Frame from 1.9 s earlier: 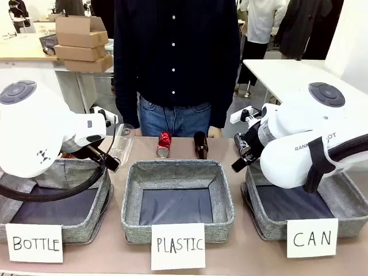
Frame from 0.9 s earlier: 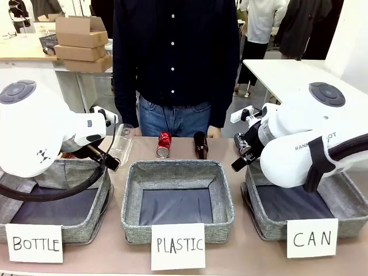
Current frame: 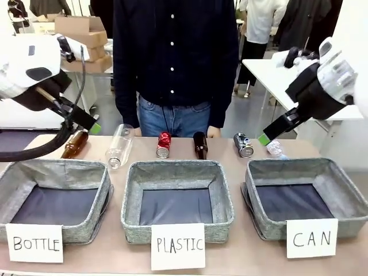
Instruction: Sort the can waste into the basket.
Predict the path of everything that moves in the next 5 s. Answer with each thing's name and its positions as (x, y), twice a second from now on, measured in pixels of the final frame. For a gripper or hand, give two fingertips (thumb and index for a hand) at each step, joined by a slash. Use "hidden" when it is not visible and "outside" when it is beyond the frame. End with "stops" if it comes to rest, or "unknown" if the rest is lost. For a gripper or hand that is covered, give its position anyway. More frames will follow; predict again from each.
small water bottle with pink label: (275, 147) (275, 147) hidden hidden hidden hidden hidden hidden (195, 207) stops
hand on the left: (140, 140)/(135, 146) (140, 140)/(136, 146) (140, 140)/(135, 146) (140, 139)/(135, 146) (140, 139)/(135, 146) (139, 139)/(135, 146) (138, 138)/(133, 144) (136, 136)/(131, 143) (134, 134)/(129, 141) stops
hand on the right: (209, 139)/(214, 144) (210, 139)/(215, 144) outside outside outside outside outside outside (191, 194)/(197, 213) (196, 140)/(200, 150) (200, 129)/(204, 134)
robot's left gripper: (95, 129)/(73, 114) (59, 124)/(60, 128) (48, 84)/(63, 108) (48, 84)/(63, 108) (46, 75)/(64, 102) (82, 81)/(84, 106) (118, 95)/(102, 111) (114, 89)/(99, 107) (114, 91)/(99, 108) (114, 91)/(99, 108) (129, 99)/(112, 113)
robot's right gripper: (285, 129)/(262, 140) (277, 130)/(276, 117) (306, 112)/(320, 80) (299, 113)/(316, 78) (302, 113)/(320, 79) stops

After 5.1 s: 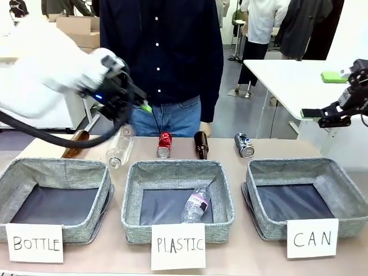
red can: (164, 144) (164, 144) (164, 144) (164, 144) (164, 144) (163, 144) (164, 125) (111, 134) (179, 150) (248, 166) (289, 174)
large clear plastic bottle: (120, 146) (120, 146) (120, 146) (120, 146) (120, 146) (120, 146) (120, 146) (120, 146) (142, 90) (164, 34) (176, 0)
hand on the left: (132, 136)/(127, 143) outside outside (135, 139)/(129, 144) (137, 138)/(132, 144) (132, 132)/(124, 136) (122, 112)/(117, 114) outside outside outside (170, 2)/(161, 0)
hand on the right: (201, 135)/(205, 140) (198, 133)/(202, 139) (198, 133)/(203, 139) (203, 136)/(207, 141) (206, 138)/(211, 143) stops
robot's left gripper: (141, 106)/(123, 118) (164, 135)/(144, 137) (177, 136)/(156, 136) (174, 141)/(155, 141) (172, 143)/(159, 143) (169, 143)/(160, 143) (172, 125)/(163, 126) (145, 124)/(139, 128) (144, 129)/(139, 133) (267, 169)/(260, 162) (305, 184)/(300, 173)
robot's right gripper: (301, 113)/(319, 79) (301, 113)/(319, 79) (301, 113)/(319, 79) (301, 113)/(319, 79) (301, 113)/(319, 79) (301, 113)/(319, 79) (302, 113)/(319, 79) (302, 112)/(319, 78) (302, 112)/(320, 78) outside outside

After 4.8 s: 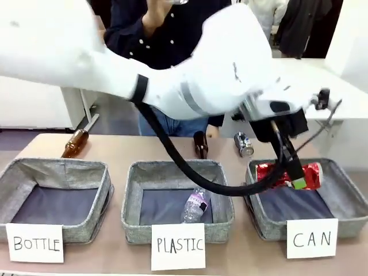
small water bottle with pink label: (195, 206) (195, 206) (195, 206) (195, 206) (195, 206) (195, 206) (195, 206) (197, 204) (199, 201) (201, 199) (202, 198)
red can: (289, 175) (289, 173) (302, 192) (312, 206) stops
large clear plastic bottle: (177, 0) (175, 0) (174, 0) (174, 0) hidden hidden (162, 160) (165, 172) (167, 183) (170, 195) (171, 200)
hand on the left: (171, 2)/(162, 0) (169, 2)/(160, 0) (168, 2)/(160, 0) (167, 2)/(159, 0) outside outside (162, 140)/(144, 155) (153, 140)/(139, 152) (143, 140)/(133, 150) (134, 140)/(127, 147) (130, 140)/(125, 145)
hand on the right: (208, 137)/(212, 143) (207, 138)/(212, 143) (207, 138)/(212, 143) (207, 138)/(212, 143) outside outside (210, 137)/(214, 143) (206, 137)/(211, 142) (202, 136)/(207, 141) (199, 135)/(204, 141) (198, 135)/(203, 140)
robot's left gripper: (305, 186)/(299, 175) (306, 184)/(294, 165) (307, 183)/(295, 163) (276, 183)/(257, 166) (197, 159)/(178, 158) (69, 81)/(76, 112) (48, 68)/(61, 103) (51, 68)/(63, 102) stops
robot's right gripper: outside outside outside outside (337, 128)/(355, 98) (289, 116)/(296, 81) (290, 116)/(297, 81) (290, 117)/(297, 81) (292, 125)/(282, 101) (279, 133)/(256, 130) (279, 133)/(256, 130)

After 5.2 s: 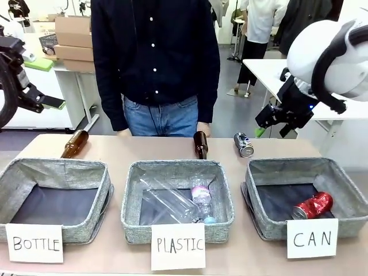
dark brown glass bottle: (201, 146) (201, 146) (180, 125) (166, 25) hidden hidden hidden hidden (48, 196) (50, 206) (51, 206)
black can: (244, 145) (244, 145) (244, 145) (244, 145) (244, 145) (245, 145) (248, 144) (263, 138) (297, 150) (312, 165) (299, 191)
hand on the left: (130, 140)/(125, 145) (139, 140)/(134, 146) (138, 140)/(133, 146) (139, 140)/(134, 146) outside outside outside outside (61, 191)/(35, 191) (107, 125)/(98, 132) (128, 134)/(124, 140)
hand on the right: (198, 135)/(204, 140) (197, 127)/(210, 134) (172, 121)/(187, 130) (167, 25)/(175, 31) outside outside outside outside (207, 135)/(210, 137) (205, 136)/(209, 139) (198, 137)/(203, 140)
robot's right gripper: (279, 133)/(256, 130) (282, 136)/(258, 134) (264, 131)/(243, 130) (258, 144)/(239, 147) (256, 148)/(237, 150) (245, 146)/(242, 147) (248, 147)/(239, 147) (251, 141)/(242, 142) (291, 149)/(285, 148) (312, 172)/(309, 174) (313, 167)/(308, 170)

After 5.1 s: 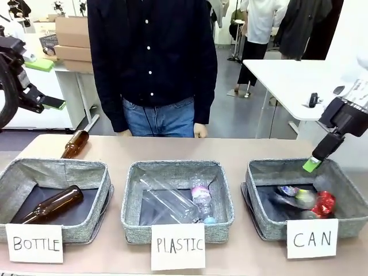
red can: (318, 208) (315, 207) (313, 207) stops
dark brown glass bottle: (51, 206) (51, 206) (51, 206) (51, 206) (51, 206) (51, 206) (51, 206) (51, 206) (44, 207) (41, 204) (40, 203)
black can: (296, 197) (290, 200) (284, 203) (278, 206) stops
amber glass bottle: (74, 145) (74, 146) (73, 146) (72, 146) hidden hidden hidden (63, 193) (70, 210) (71, 207) (71, 206)
hand on the left: (131, 141)/(126, 147) (115, 142)/(105, 145) (100, 142)/(85, 144) (85, 143)/(64, 142) outside outside outside (81, 188)/(49, 194) (90, 208)/(55, 210) (133, 126)/(122, 132) (135, 124)/(129, 131)
hand on the right: (196, 137)/(201, 140) (200, 137)/(205, 140) (203, 137)/(208, 141) (207, 137)/(212, 141) (207, 137)/(212, 141) (207, 137)/(212, 141) (208, 137)/(212, 141) (209, 136)/(213, 139) (208, 135)/(212, 137) (206, 136)/(210, 139) (202, 136)/(207, 140)
robot's right gripper: (314, 166)/(308, 169) (307, 158)/(300, 158) (303, 106)/(314, 79) (295, 101)/(305, 71) (300, 102)/(311, 72) stops

